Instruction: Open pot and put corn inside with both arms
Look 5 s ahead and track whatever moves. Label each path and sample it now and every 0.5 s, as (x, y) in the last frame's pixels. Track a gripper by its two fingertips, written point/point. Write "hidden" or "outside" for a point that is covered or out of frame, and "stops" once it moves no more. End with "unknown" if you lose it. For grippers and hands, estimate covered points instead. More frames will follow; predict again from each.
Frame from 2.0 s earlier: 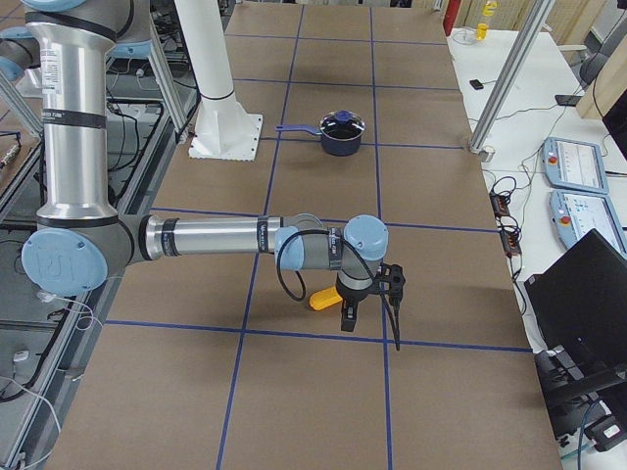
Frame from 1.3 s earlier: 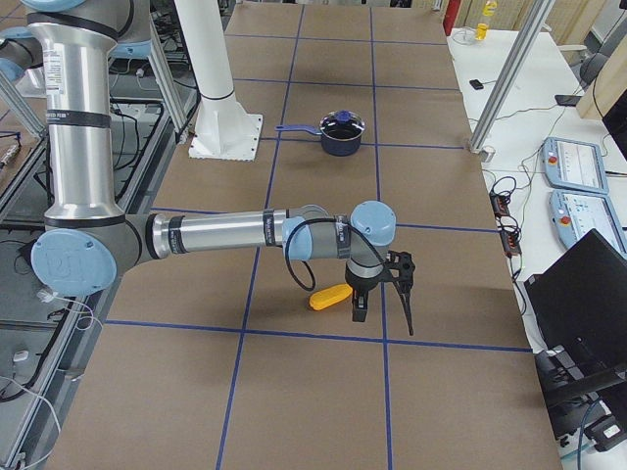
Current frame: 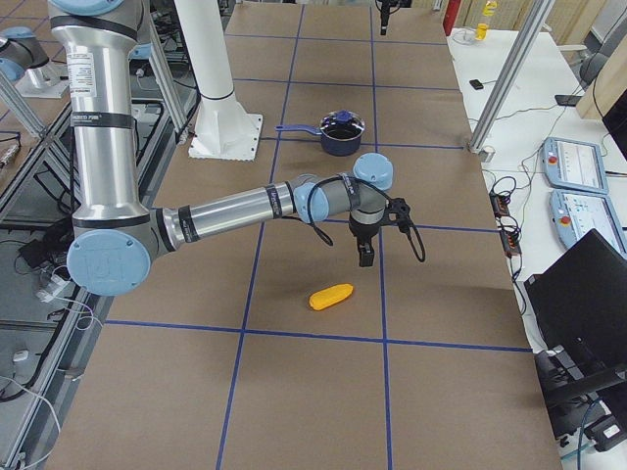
robot's left gripper: (380, 27)/(379, 34) (377, 42)/(378, 51) (368, 58)/(370, 68) (361, 71)/(361, 84) (353, 85)/(354, 99) (348, 97)/(348, 111) (343, 107)/(341, 120) (340, 110)/(339, 123) (340, 113)/(339, 124) (339, 114)/(338, 123) (345, 105)/(344, 114)
robot's right gripper: (358, 237)/(364, 265) (351, 237)/(357, 264) (344, 238)/(349, 265) (334, 240)/(340, 266) (321, 257)/(330, 282) (319, 265)/(329, 290) (318, 266)/(329, 291) (318, 267)/(329, 292) (318, 268)/(329, 292) (319, 267)/(329, 292) (317, 274)/(329, 298)

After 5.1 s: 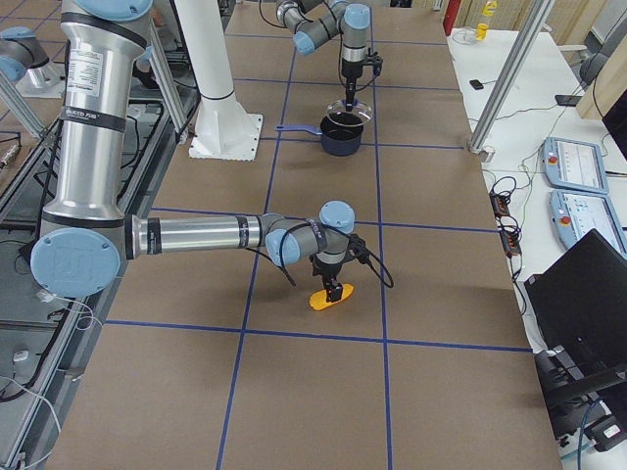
yellow corn cob: (331, 297) (331, 297) (331, 297) (331, 296) (333, 284) (340, 250) (346, 216) (342, 165) (337, 123) (335, 114) (336, 127)
glass lid with blue knob: (349, 112) (358, 95) (363, 79) (365, 74) (365, 72) (364, 67) (364, 63) (360, 61) (356, 60) (353, 62) (351, 65)
robot's left gripper: (347, 102)/(346, 110) (358, 81)/(357, 89) (362, 66)/(360, 74) (363, 63)/(361, 70) (363, 63)/(361, 70) (363, 62)/(361, 69) (362, 53)/(358, 60) (360, 49)/(355, 57) (355, 49)/(349, 56) (351, 53)/(346, 59) (348, 53)/(343, 59)
robot's right gripper: (316, 275)/(329, 299) (320, 284)/(331, 307) (320, 287)/(330, 309) (318, 290)/(328, 308) (324, 289)/(330, 300) (331, 269)/(337, 279) (339, 211)/(344, 222) (335, 152)/(338, 162) (331, 117)/(333, 126) (327, 107)/(331, 115) (329, 98)/(334, 115)

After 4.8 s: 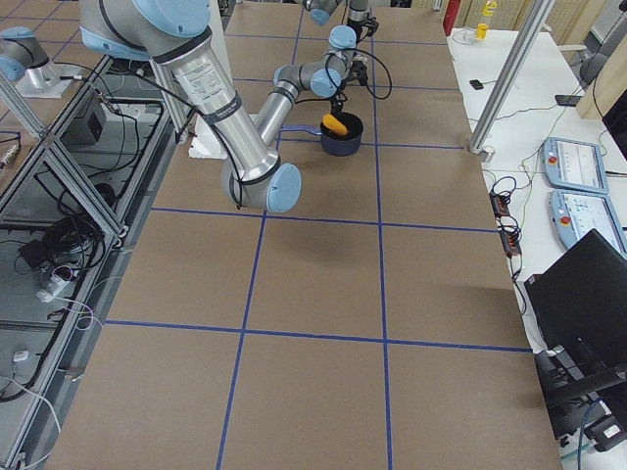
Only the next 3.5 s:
yellow corn cob: (335, 124) (338, 131) (340, 137) (340, 137) hidden hidden hidden (340, 137)
robot's left gripper: (349, 53)/(344, 59) (348, 53)/(343, 59) (350, 50)/(342, 58) (360, 33)/(354, 41) (360, 18)/(354, 25) (361, 14)/(355, 22) (361, 13)/(356, 21) (357, 9)/(353, 17)
robot's right gripper: (328, 102)/(332, 112) (330, 97)/(336, 117) (332, 101)/(339, 120) (349, 114)/(356, 132) (367, 137)/(372, 155) (390, 181)/(398, 201) (384, 241)/(388, 267) (362, 277)/(362, 307)

